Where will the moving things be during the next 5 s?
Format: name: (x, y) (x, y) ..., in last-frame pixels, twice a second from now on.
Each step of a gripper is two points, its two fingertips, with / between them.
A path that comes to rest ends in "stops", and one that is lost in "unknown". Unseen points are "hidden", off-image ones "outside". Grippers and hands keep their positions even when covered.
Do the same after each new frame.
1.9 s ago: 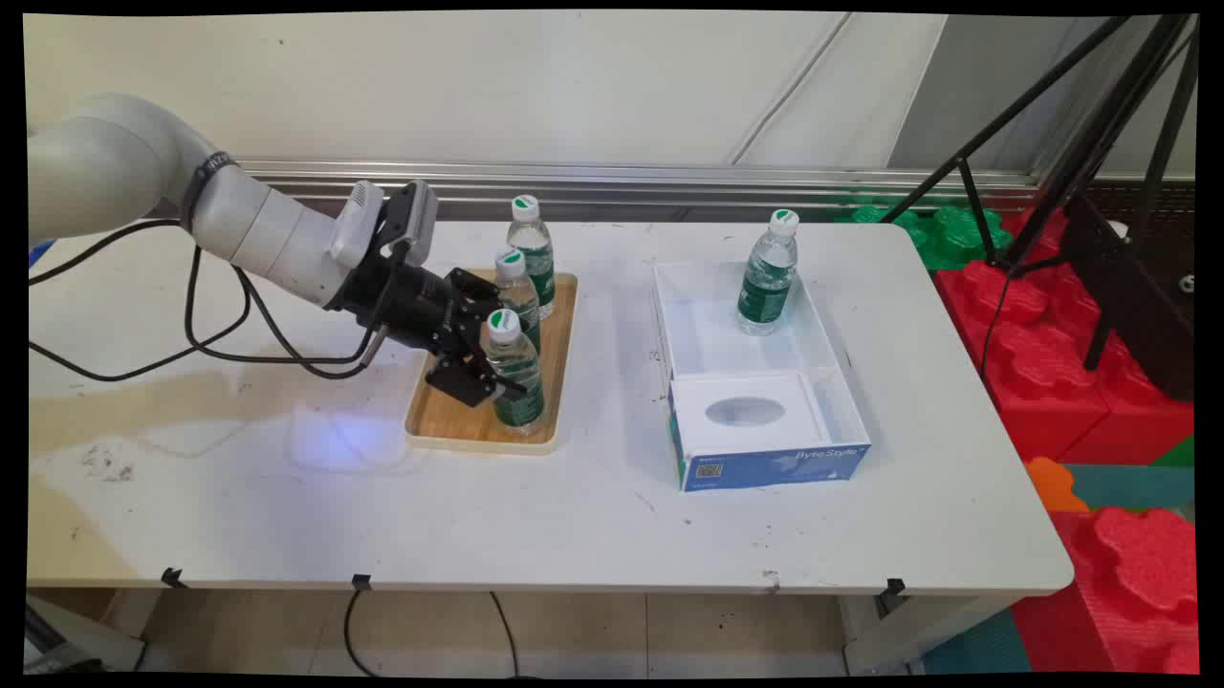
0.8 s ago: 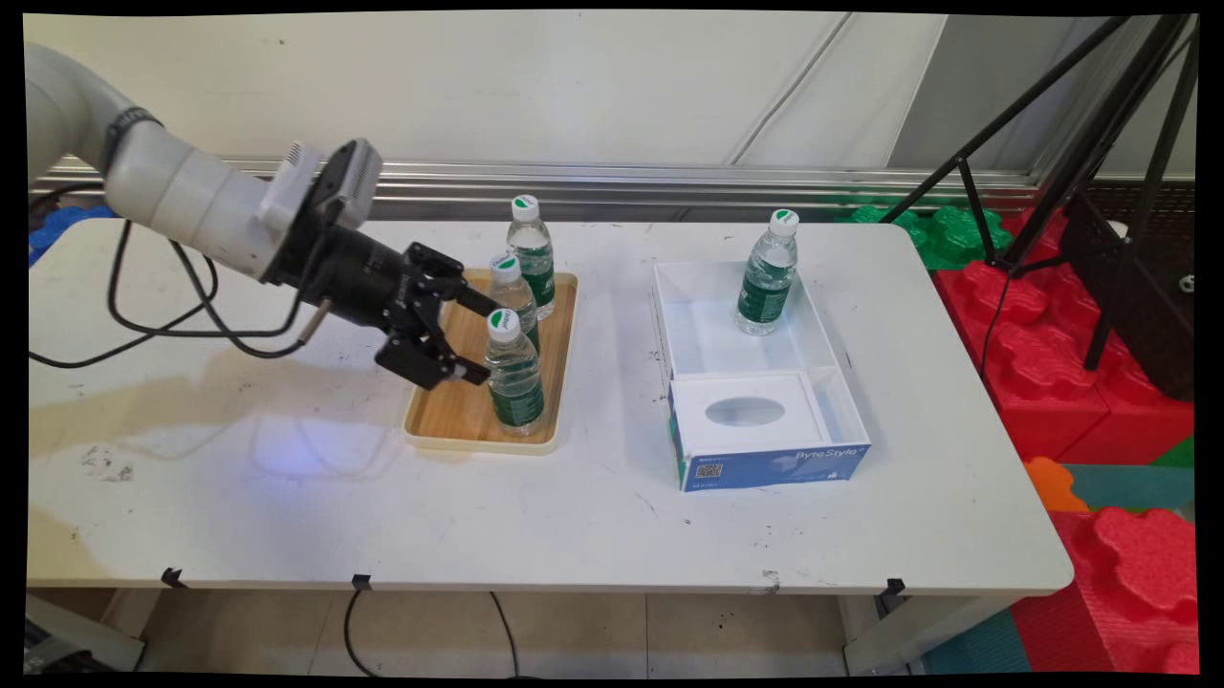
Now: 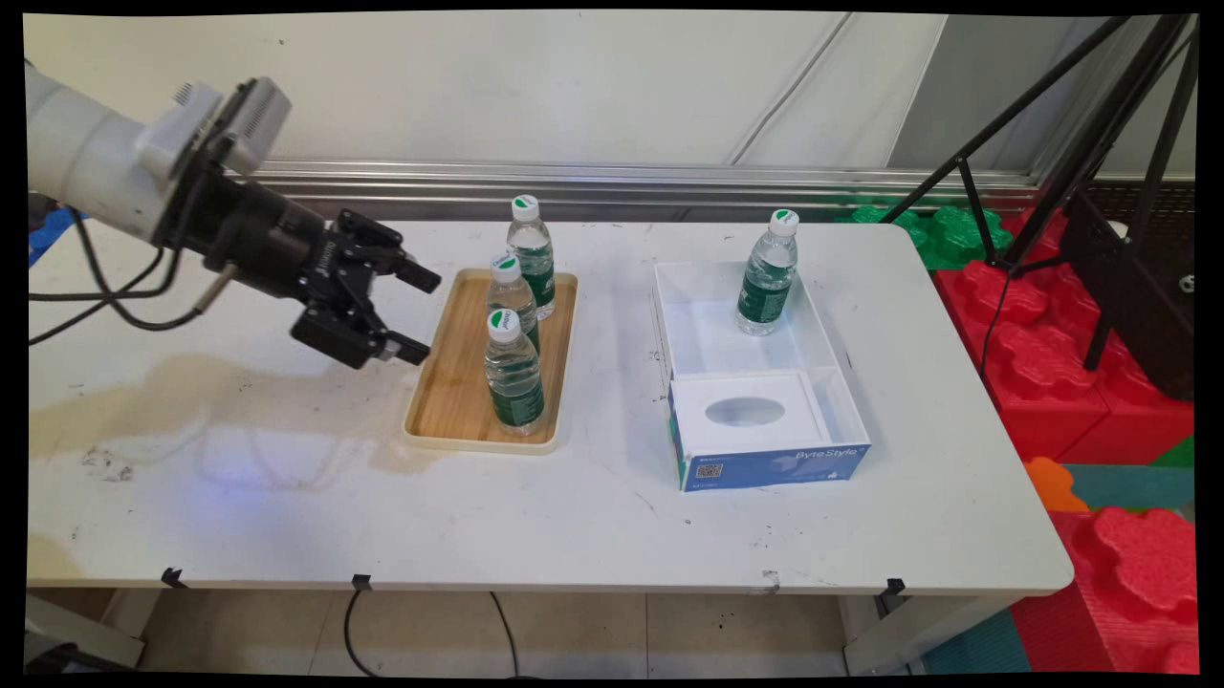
black two-finger gripper: (425, 355)/(436, 285) (380, 343)/(398, 267) (360, 330)/(381, 252) (395, 284)/(407, 210) (497, 226)/(493, 159) (588, 219)/(575, 154) (659, 229)/(640, 166) (703, 246)/(683, 184) (732, 261)/(713, 200) (757, 257)/(740, 198) (772, 263)/(755, 205)

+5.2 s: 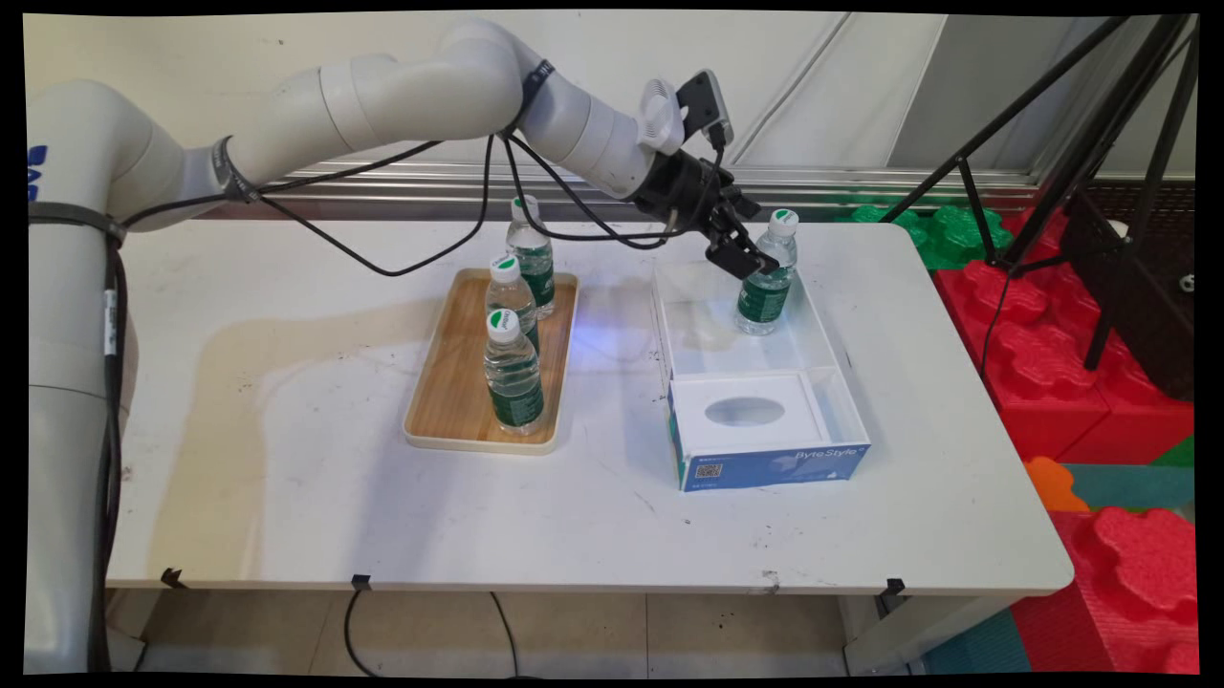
water bottle with green label: (769, 275) (769, 275) (769, 275) (770, 277) (771, 277) (769, 274) (762, 265) (753, 243) (732, 212) (686, 185) (641, 158)
black two-finger gripper: (777, 268)/(759, 210) (776, 281)/(762, 224) (780, 289)/(767, 235) (782, 284)/(771, 242) (782, 283)/(773, 245) (781, 281)/(771, 242) (775, 272)/(766, 232) (765, 248)/(754, 208) (743, 220)/(732, 180) (696, 193)/(687, 153) (649, 166)/(643, 126)

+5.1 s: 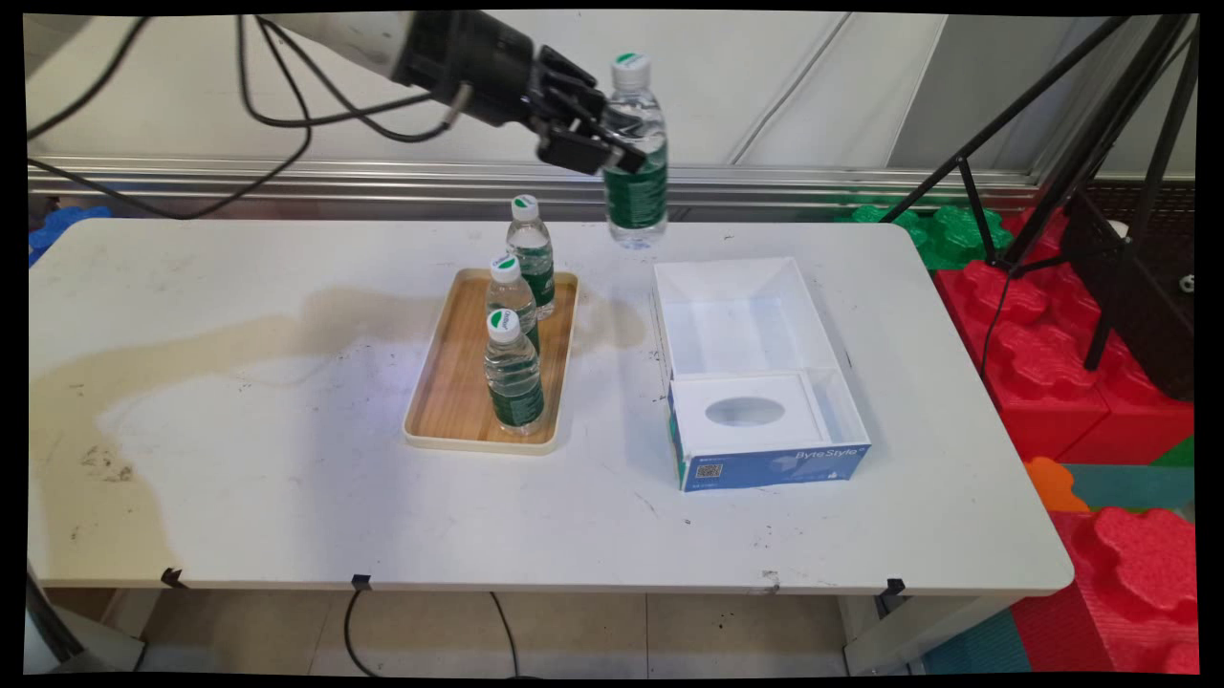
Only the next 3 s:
water bottle with green label: (635, 155) (550, 158) (471, 160) (418, 177) (414, 207) (427, 232) (452, 246)
black two-finger gripper: (643, 162)/(637, 122) (553, 164)/(551, 124) (471, 169)/(472, 125) (418, 185)/(420, 141) (417, 214)/(419, 174) (431, 237)/(432, 199) (457, 251)/(455, 214)

